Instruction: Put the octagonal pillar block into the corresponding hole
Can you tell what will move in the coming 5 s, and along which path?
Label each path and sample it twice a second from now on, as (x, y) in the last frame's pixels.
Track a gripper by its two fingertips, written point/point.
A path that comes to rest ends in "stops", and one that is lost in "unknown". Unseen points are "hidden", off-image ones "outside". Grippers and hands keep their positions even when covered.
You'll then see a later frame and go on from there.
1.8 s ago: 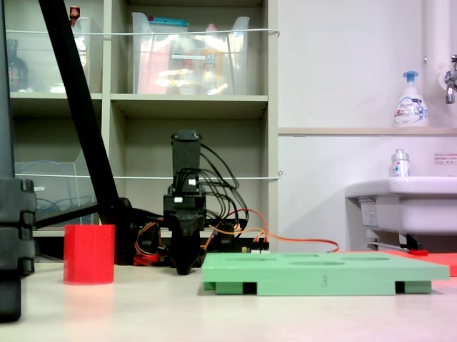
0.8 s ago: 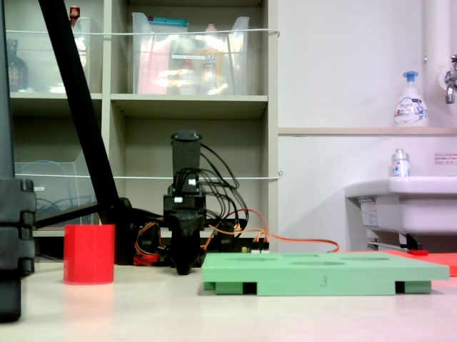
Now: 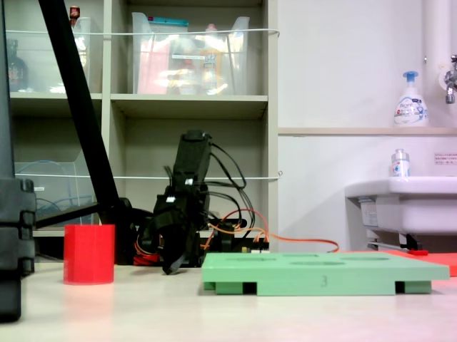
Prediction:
red octagonal pillar block: (89, 254) (89, 254) (89, 254) (89, 254) (89, 254) (90, 254) (95, 253) (106, 237) (145, 209) (215, 199) (261, 215)
black robot gripper: (166, 272)/(172, 272) (125, 259)/(170, 269) (107, 175)/(162, 202) (83, 191)/(150, 214) (62, 208)/(140, 227) (55, 226)/(135, 247) (60, 236)/(130, 253) (78, 223)/(136, 236) (122, 197)/(175, 208) (191, 191)/(247, 193) (235, 209)/(292, 203)

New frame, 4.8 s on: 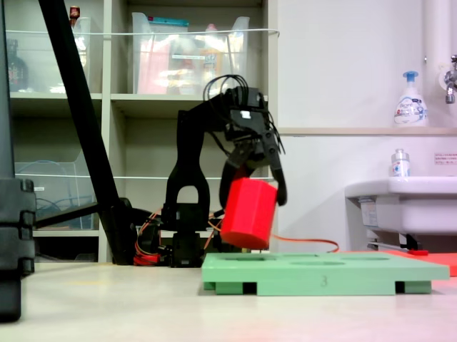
red octagonal pillar block: (249, 214) (279, 218) (308, 222) (315, 232) (315, 227) (312, 203) (300, 214) (303, 223) (310, 224) (313, 231) (316, 235)
black robot gripper: (224, 205)/(281, 204) (252, 215)/(309, 203) (279, 225)/(336, 202) (286, 238)/(342, 214) (288, 234)/(342, 207) (286, 210)/(336, 179) (275, 217)/(325, 193) (277, 224)/(327, 202) (282, 225)/(333, 201) (286, 234)/(338, 210) (290, 240)/(342, 216)

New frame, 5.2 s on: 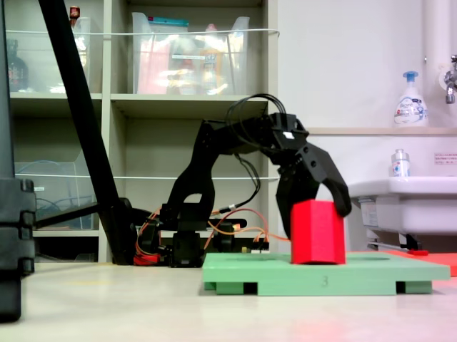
red octagonal pillar block: (318, 234) (317, 237) (316, 244) (316, 252) (318, 257) stops
black robot gripper: (291, 240)/(344, 215) (291, 243)/(342, 218) (287, 248)/(343, 224) (281, 248)/(344, 226) (262, 209)/(335, 198) (221, 117)/(282, 129) (167, 98)/(194, 107) (170, 213)/(179, 214) (182, 273)/(188, 273) stops

